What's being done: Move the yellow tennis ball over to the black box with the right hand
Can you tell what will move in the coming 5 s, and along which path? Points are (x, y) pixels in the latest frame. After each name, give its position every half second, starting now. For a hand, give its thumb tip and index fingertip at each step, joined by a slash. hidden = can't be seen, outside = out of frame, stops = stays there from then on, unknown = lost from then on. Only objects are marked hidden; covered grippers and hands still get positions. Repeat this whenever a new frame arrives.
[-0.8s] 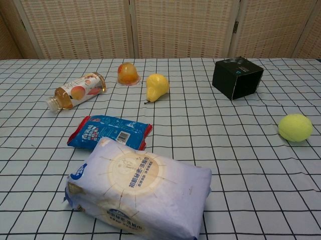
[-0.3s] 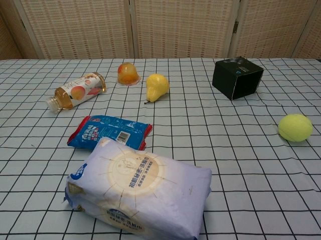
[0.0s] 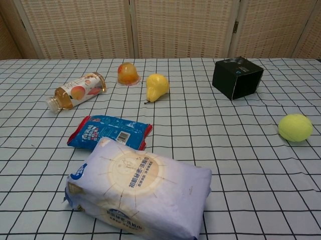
yellow tennis ball: (295, 127) (295, 127) (295, 127) (295, 127) (294, 127) (288, 122) (278, 113) (273, 105) (269, 98) (266, 93) (261, 90)
right robot hand: outside outside outside outside outside (299, 149)/(305, 145) (288, 136)/(294, 133) (281, 126)/(286, 122) (276, 117)/(282, 114) (271, 111)/(277, 107) (264, 105)/(270, 102)

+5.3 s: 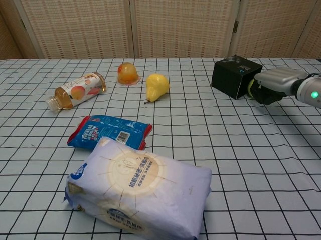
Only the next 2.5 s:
yellow tennis ball: (259, 89) (258, 88) (252, 85) hidden hidden hidden
right robot hand: (260, 102)/(266, 98) (265, 99)/(269, 96) (263, 101)/(262, 100) (265, 115)/(244, 81) (264, 116)/(244, 82) (276, 118)/(261, 95)

